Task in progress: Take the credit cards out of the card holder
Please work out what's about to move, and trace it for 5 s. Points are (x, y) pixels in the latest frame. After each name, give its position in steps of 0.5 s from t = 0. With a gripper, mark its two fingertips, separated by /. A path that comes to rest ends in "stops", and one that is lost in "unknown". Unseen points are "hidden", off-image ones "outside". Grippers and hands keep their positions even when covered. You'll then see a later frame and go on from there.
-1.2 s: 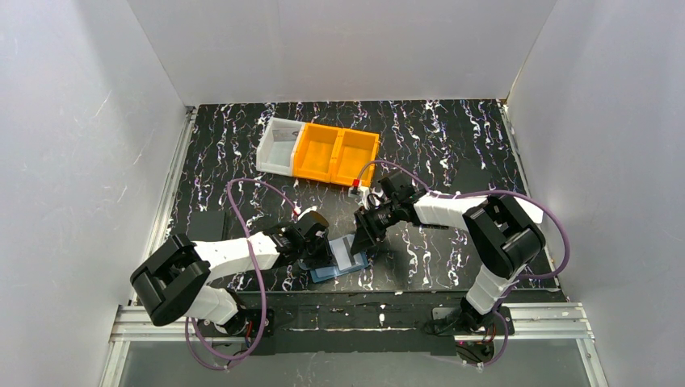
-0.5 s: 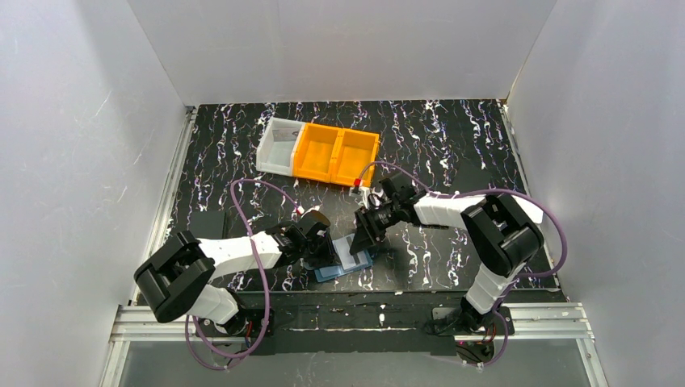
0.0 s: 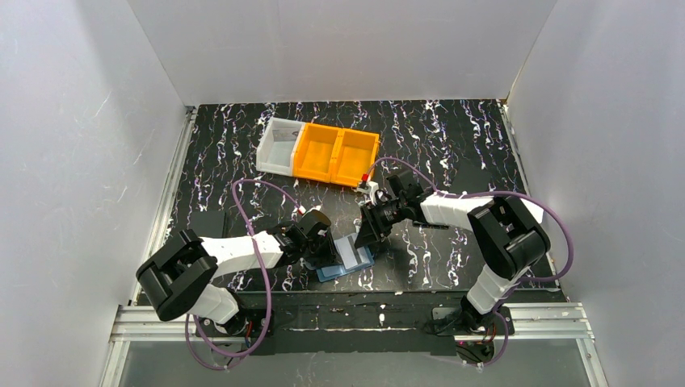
right gripper: (355, 247)/(361, 246) (356, 246)/(361, 245) (356, 246)/(362, 245) (355, 248)/(361, 247) (354, 249)/(360, 248) (350, 254)/(356, 253) (348, 258)/(355, 257) (346, 263)/(354, 261) (345, 266)/(353, 264) stops

